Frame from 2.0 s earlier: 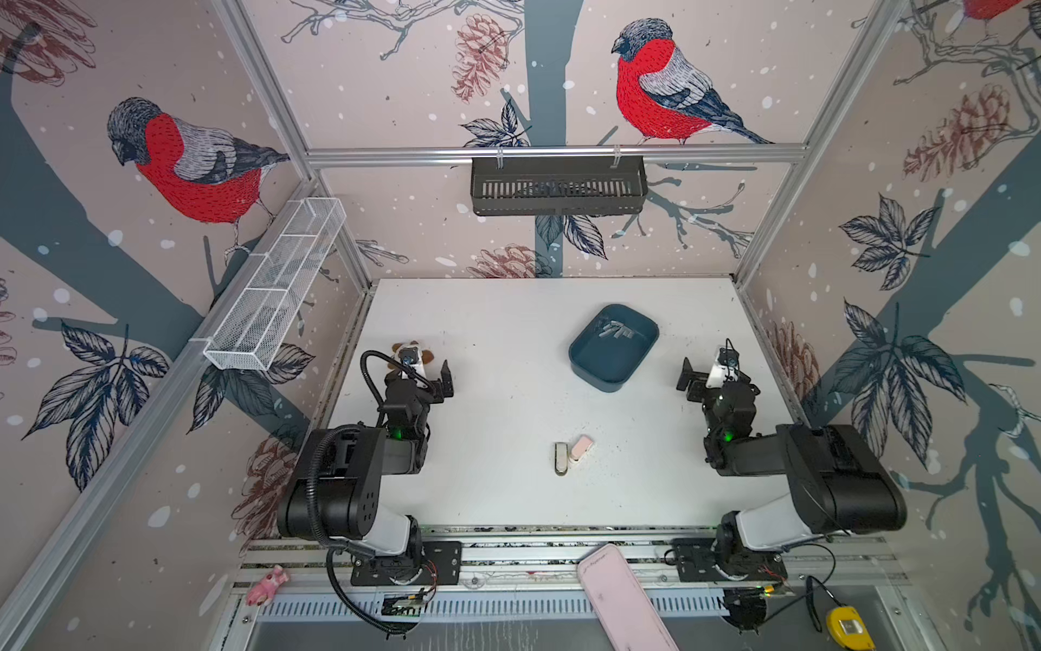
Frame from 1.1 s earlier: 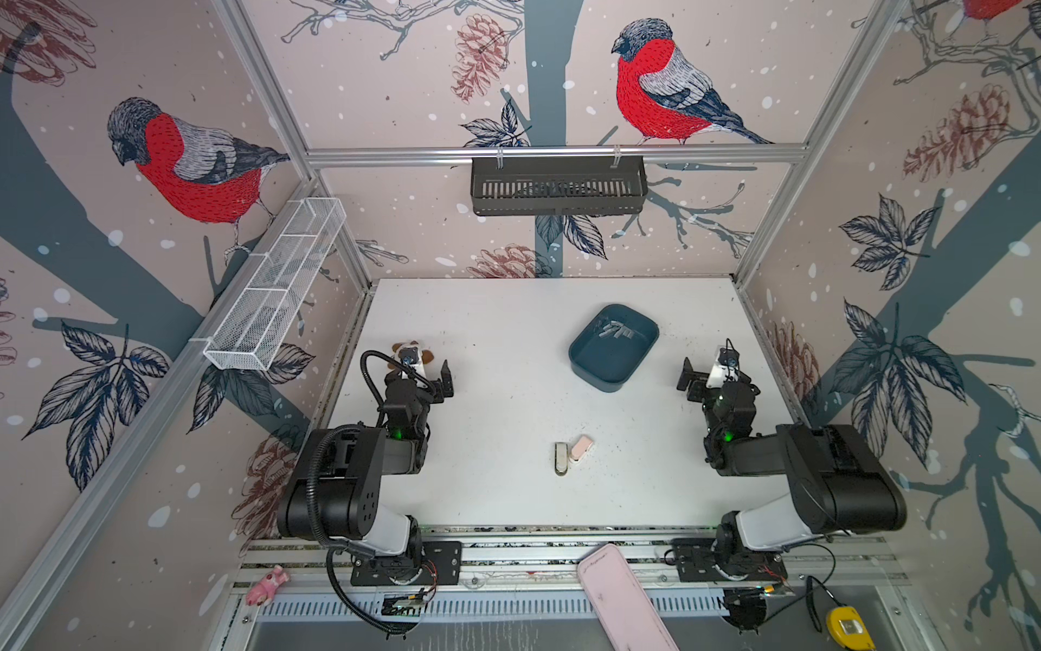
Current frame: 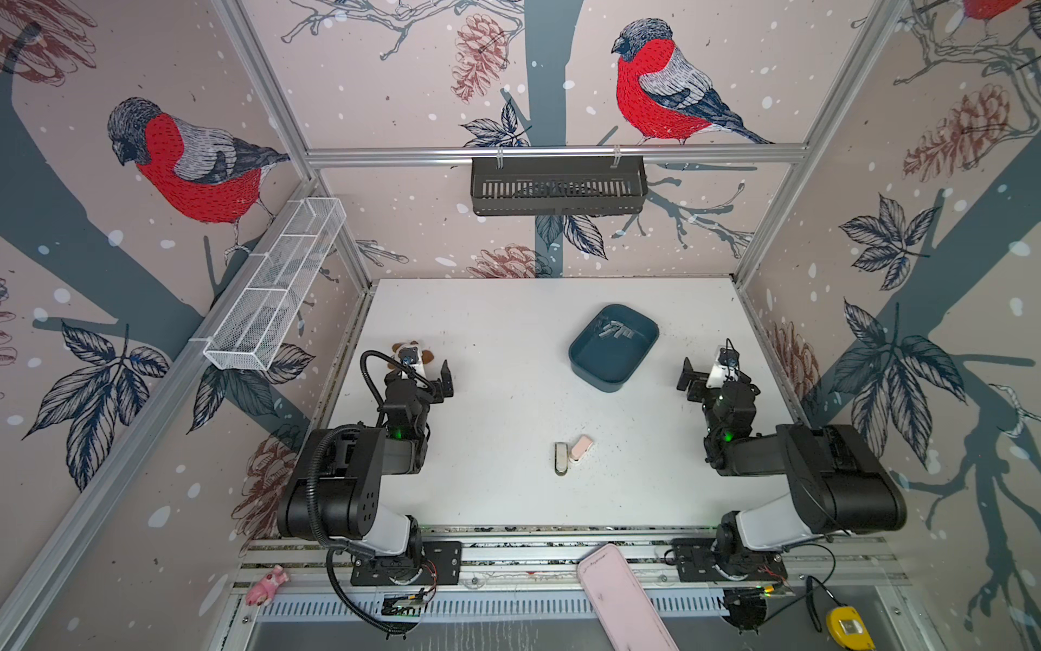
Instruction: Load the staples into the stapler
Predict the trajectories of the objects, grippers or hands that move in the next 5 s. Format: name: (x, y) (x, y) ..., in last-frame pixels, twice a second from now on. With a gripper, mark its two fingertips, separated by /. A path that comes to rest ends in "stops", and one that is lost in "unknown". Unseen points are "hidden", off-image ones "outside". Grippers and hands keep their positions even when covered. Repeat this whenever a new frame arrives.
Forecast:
left gripper: (400, 361)/(446, 360) (395, 350)/(441, 348) (460, 312)/(503, 314) (497, 350)/(529, 358) (534, 387)/(555, 402) (541, 414)/(556, 431) (548, 439)/(558, 459) (554, 441)/(564, 460) (556, 441)/(568, 459) (555, 443)/(571, 454) (542, 448)/(560, 454)
right gripper: (685, 358)/(730, 358) (690, 345)/(735, 347) (682, 330)/(724, 330) (660, 352)/(698, 348) (639, 373)/(672, 366) (633, 385)/(665, 380) (628, 397)/(659, 392) (630, 398)/(661, 393) (633, 401)/(664, 396) stops

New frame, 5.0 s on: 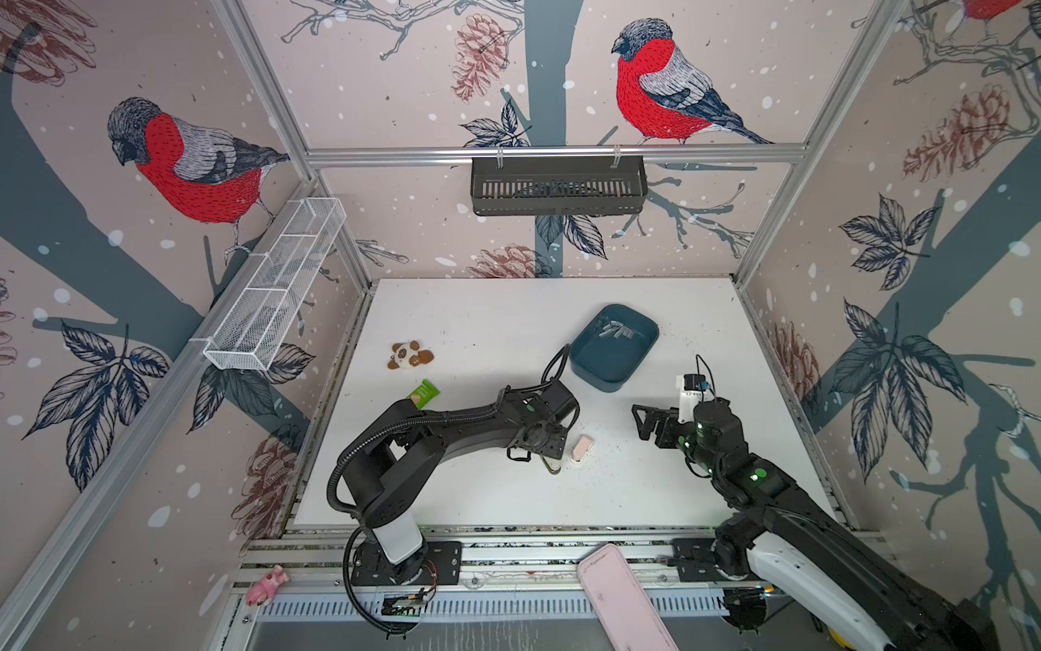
left gripper: (542, 448)/(560, 454) (524, 456)/(538, 462) (531, 457)/(550, 470) (536, 458)/(558, 477) (538, 461)/(561, 482) (535, 462)/(559, 480) (531, 463)/(552, 479) (528, 465)/(548, 480) stops

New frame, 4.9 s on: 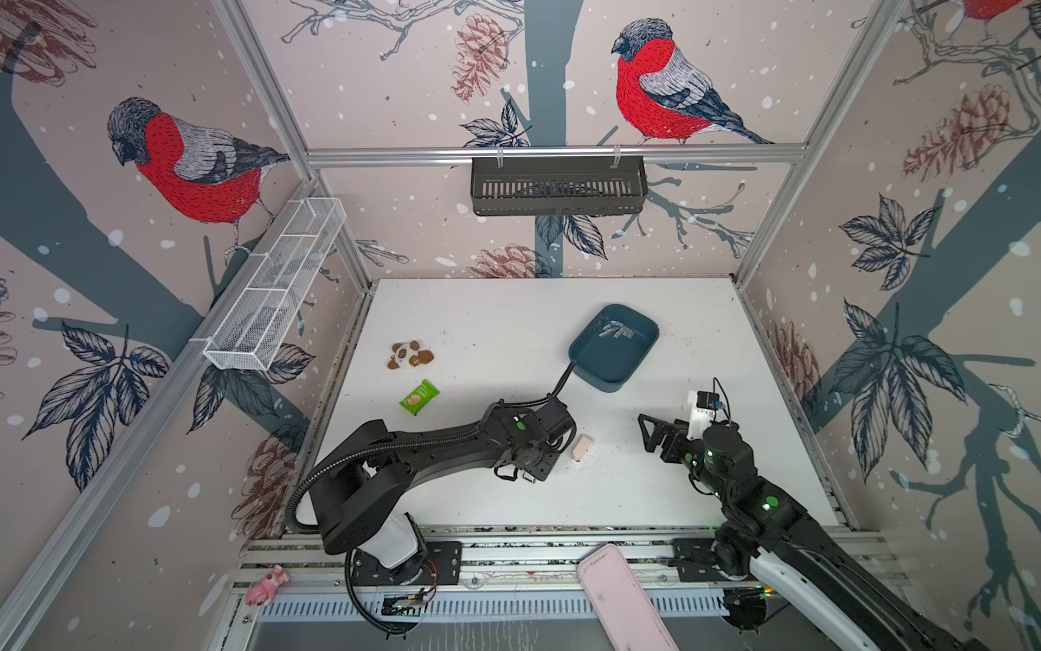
small beige stapler: (534, 469) (534, 469) (534, 469) (534, 469) hidden hidden hidden hidden (573, 410) stops
left gripper: (527, 465)/(543, 475) (527, 465)/(543, 475) (527, 464)/(542, 474) (527, 463)/(542, 473) (527, 466)/(542, 476) (527, 465)/(542, 475) (532, 440)/(544, 447) (552, 413)/(562, 419) (565, 402)/(574, 409) stops
right gripper: (638, 415)/(673, 413) (638, 415)/(673, 413) (638, 415)/(673, 413) (637, 416)/(672, 414) (634, 420)/(668, 416) (633, 422)/(667, 417) (620, 415)/(653, 409) (601, 399)/(634, 394) (591, 394)/(622, 388) (584, 392)/(615, 386) (580, 394)/(611, 388)

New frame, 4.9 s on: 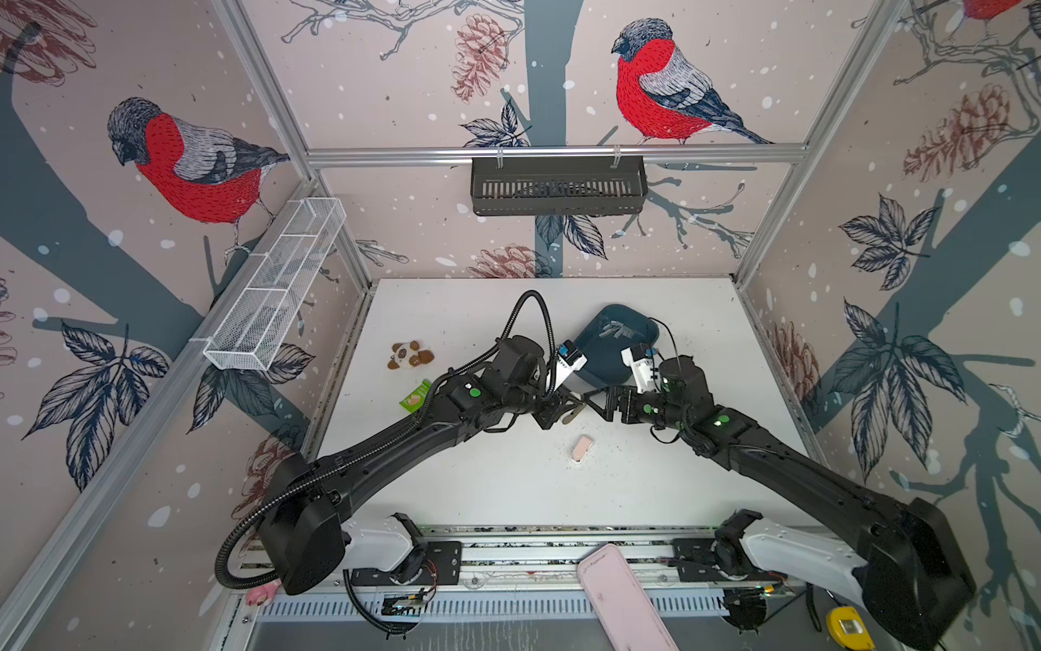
left gripper: (568, 400)/(576, 407) (566, 399)/(575, 406) (573, 392)/(581, 399) (572, 391)/(580, 397) (571, 390)/(579, 396) (571, 388)/(580, 394) (573, 385)/(581, 390) (572, 376)/(576, 381) (581, 373)/(583, 383) (586, 374)/(586, 384) (571, 360)/(581, 382)
right gripper: (581, 394)/(612, 387) (578, 395)/(609, 389) (584, 402)/(610, 392) (581, 397)/(609, 389) (579, 393)/(607, 386) (576, 394)/(605, 386) (574, 401)/(600, 391) (581, 406)/(608, 393) (579, 413)/(585, 385) (570, 411)/(581, 393) (568, 408)/(579, 396)

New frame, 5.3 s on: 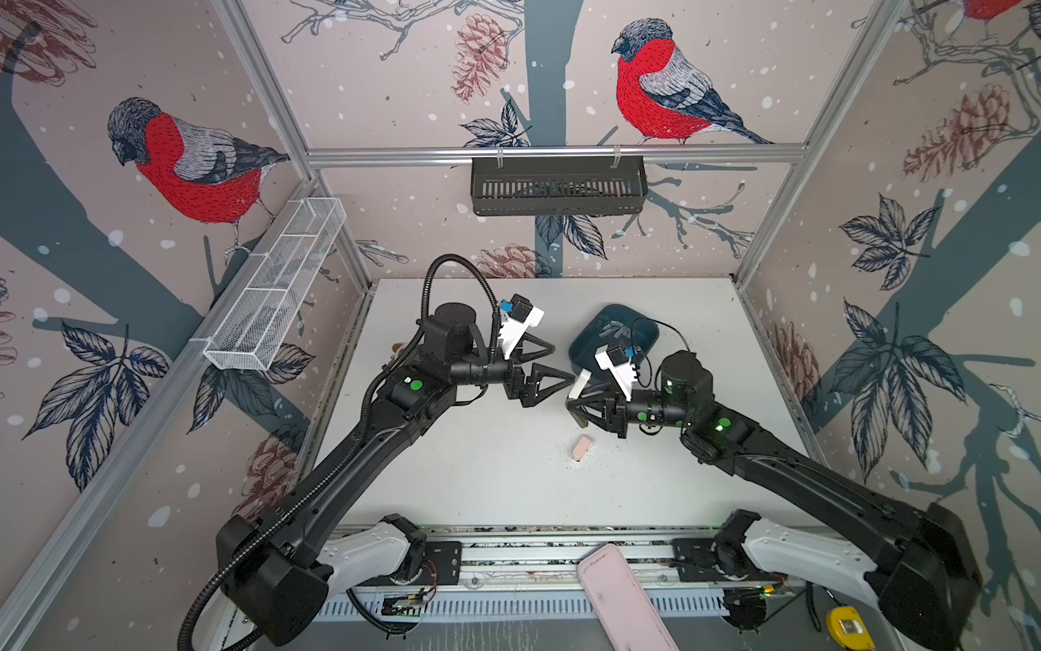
small beige stapler: (577, 399) (611, 406) hidden hidden hidden hidden hidden (641, 451) stops
left gripper: (555, 347)/(574, 379) (525, 366)/(554, 391) (534, 393)/(561, 413) (544, 417)/(569, 433) (549, 424)/(568, 438) (555, 431)/(569, 442) (566, 441)/(578, 453) (577, 449)/(589, 462) (585, 452)/(605, 466) (592, 446)/(612, 459) (596, 444)/(613, 455)
right gripper: (569, 405)/(579, 397) (600, 410)/(611, 403) (618, 430)/(628, 426) (633, 448)/(643, 446) (632, 449)/(643, 448) (631, 449)/(643, 447) (627, 435)/(650, 433) (626, 424)/(656, 420) (632, 418)/(663, 413) stops

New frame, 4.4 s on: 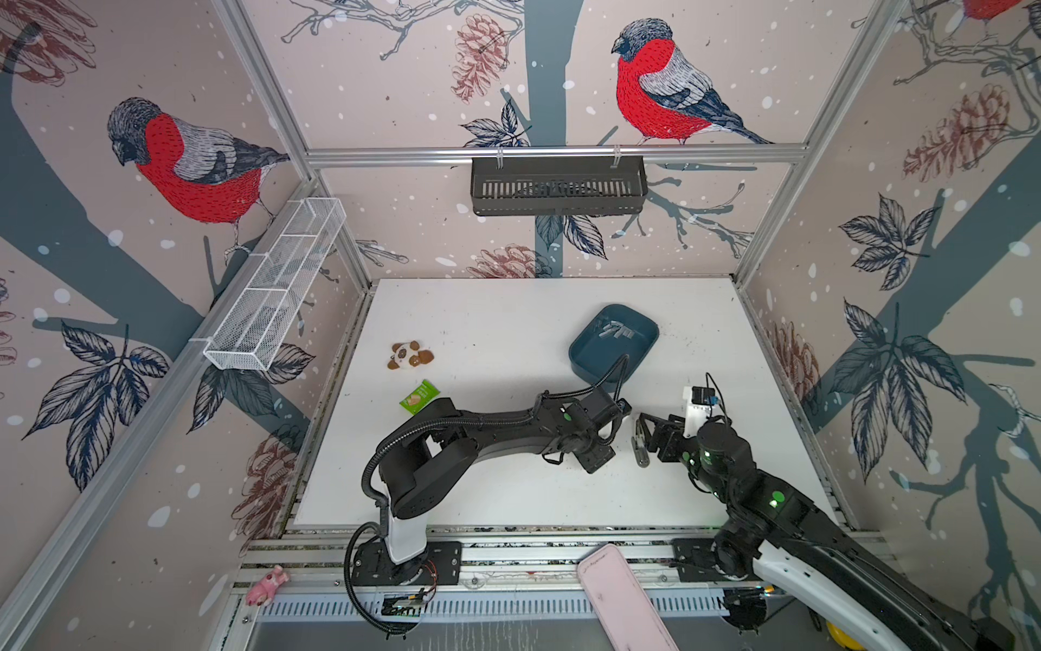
pink staple box: hidden hidden hidden hidden hidden (582, 429) (569, 425) (567, 420) (565, 415) stops
left gripper: (592, 446)/(612, 459) (595, 444)/(613, 456) (599, 443)/(615, 452) (600, 443)/(615, 452) (593, 436)/(603, 444) (579, 421)/(588, 429) (567, 416)/(576, 424) (566, 411)/(574, 419) (565, 407)/(573, 414) (564, 403)/(572, 409) (563, 399)/(571, 405)
right gripper: (639, 415)/(670, 412) (639, 416)/(670, 413) (639, 417)/(670, 413) (639, 417)/(670, 413) (634, 416)/(665, 413) (622, 416)/(653, 410) (602, 419)/(633, 410) (589, 412)/(620, 403) (576, 405)/(607, 397) stops

